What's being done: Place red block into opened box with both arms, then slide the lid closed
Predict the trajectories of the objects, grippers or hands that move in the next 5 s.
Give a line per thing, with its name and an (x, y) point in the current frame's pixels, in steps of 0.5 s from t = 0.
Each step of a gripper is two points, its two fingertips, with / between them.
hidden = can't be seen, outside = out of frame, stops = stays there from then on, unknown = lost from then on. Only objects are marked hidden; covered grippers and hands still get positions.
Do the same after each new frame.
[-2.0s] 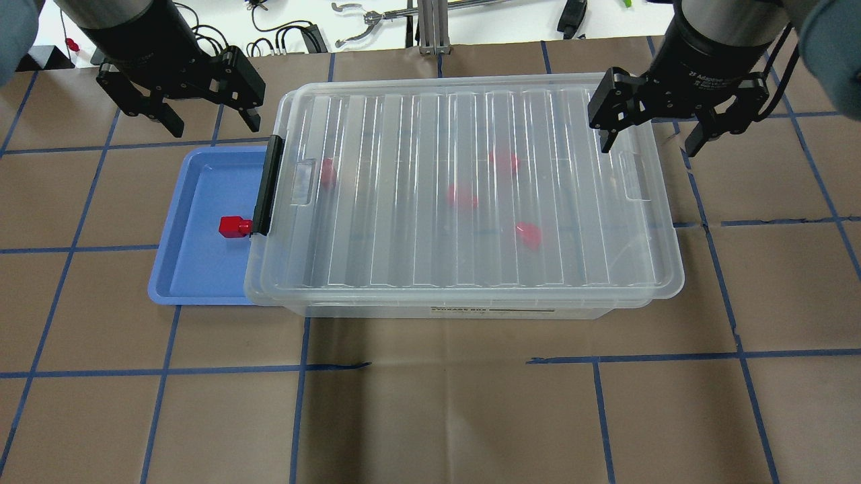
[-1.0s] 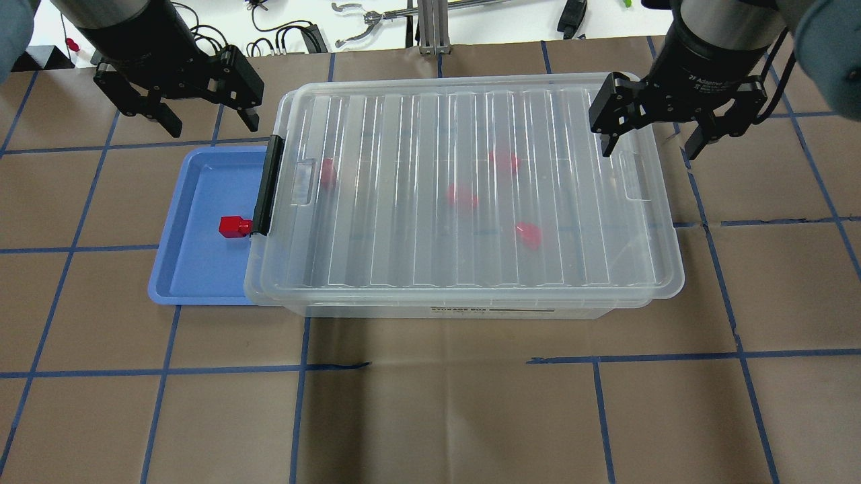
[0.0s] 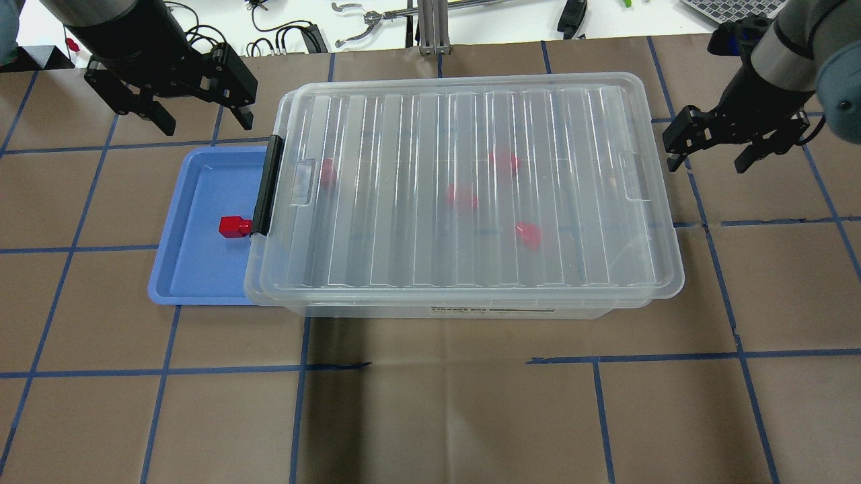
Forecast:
clear plastic lid: (470, 188) (470, 188) (470, 188) (470, 188) (484, 188) (511, 188) (550, 189) (579, 190) (598, 190) (614, 191) (618, 191)
robot's left gripper: (176, 129)/(247, 123) (175, 129)/(246, 123) (174, 129)/(246, 123) (174, 129)/(246, 123) (175, 129)/(246, 123) (175, 129)/(247, 124) (180, 135)/(250, 136) (172, 142)/(229, 159) (159, 149)/(190, 185) (155, 132)/(159, 177) (167, 149)/(162, 193)
robot's right gripper: (674, 166)/(737, 167) (658, 187)/(718, 191) (651, 198)/(710, 202) (652, 191)/(709, 193) (663, 192)/(722, 188) (688, 190)/(748, 183) (728, 192)/(789, 188) (761, 197)/(825, 194) (781, 200)/(845, 197) (799, 202)/outside (809, 195)/outside

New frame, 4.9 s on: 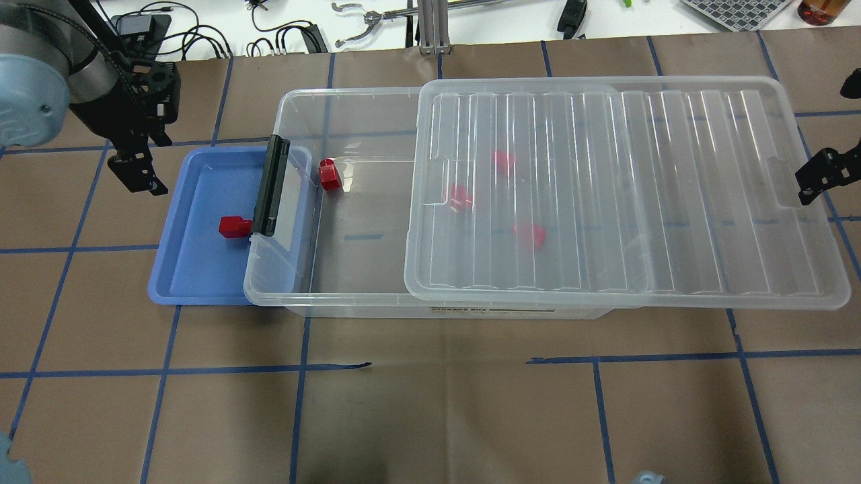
red block: (235, 227) (235, 227) (235, 227) (235, 227) (235, 227) (235, 227) (223, 212) (217, 198) (219, 187) (287, 182) (324, 191)
robot's left gripper: (164, 145)/(160, 190) (194, 163)/(181, 206) (217, 176)/(200, 216) (225, 190)/(216, 229) (232, 206)/(224, 245) (235, 216)/(229, 244) (228, 213)/(225, 228) (194, 187)/(190, 204) (200, 181)/(198, 201) (280, 177)/(280, 196) (319, 191)/(320, 208)
robot's right gripper: (807, 198)/outside (802, 166)/outside (712, 149)/(785, 146) (613, 155)/(687, 154) (579, 158)/(653, 160) stops

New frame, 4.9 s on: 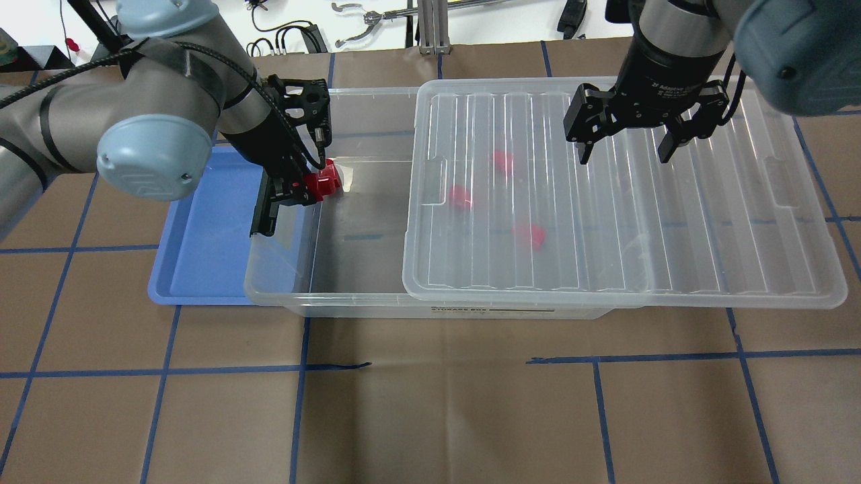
red block: (318, 186) (341, 211) (352, 227) (356, 233) stops
robot's left gripper: (316, 188)/(317, 206) (338, 210)/(339, 227) (347, 219)/(347, 235) (348, 212)/(350, 239) (337, 187)/(339, 229) (306, 151)/(310, 201) (263, 139)/(273, 191) (216, 126)/(254, 171) (216, 132)/(282, 143) (197, 136)/(266, 132) (191, 136)/(259, 132)
robot's right gripper: (585, 159)/(658, 158) (585, 160)/(658, 160) (585, 161)/(658, 160) (585, 161)/(659, 160) (586, 160)/(659, 160) (622, 151)/(698, 148) (714, 134)/(793, 129) (823, 147)/outside (856, 188)/outside (848, 212)/outside (842, 213)/outside

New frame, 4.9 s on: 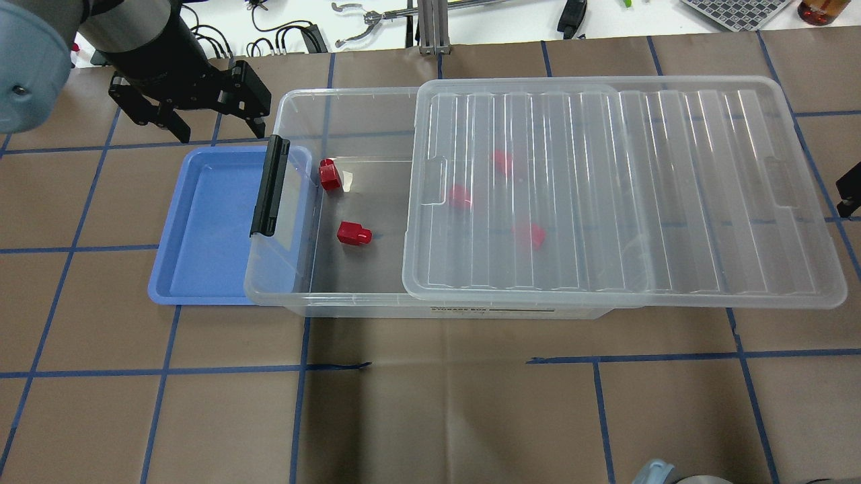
clear plastic lid: (618, 191) (618, 191) (610, 191) (598, 190) (581, 190) (564, 190) (546, 190) (528, 190) (510, 191) (497, 191) (485, 191)
robot's right gripper: (844, 212)/outside (829, 222)/outside (816, 223)/outside (800, 219)/outside (784, 213)/(847, 224) (772, 213)/(833, 225) (750, 211)/(811, 223) (732, 213)/(793, 226) (715, 213)/(776, 226) (703, 213)/(764, 226) (690, 211)/(750, 225)

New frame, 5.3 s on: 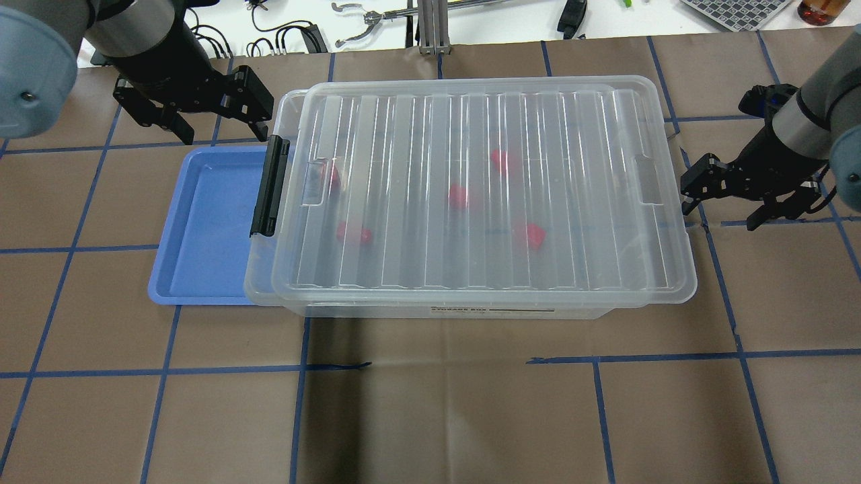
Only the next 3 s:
robot's right gripper: (685, 210)/(745, 225) (676, 207)/(736, 221) (690, 168)/(755, 181) (644, 135)/(717, 145) (582, 144)/(660, 151) (584, 146)/(661, 151) (599, 144)/(677, 147)

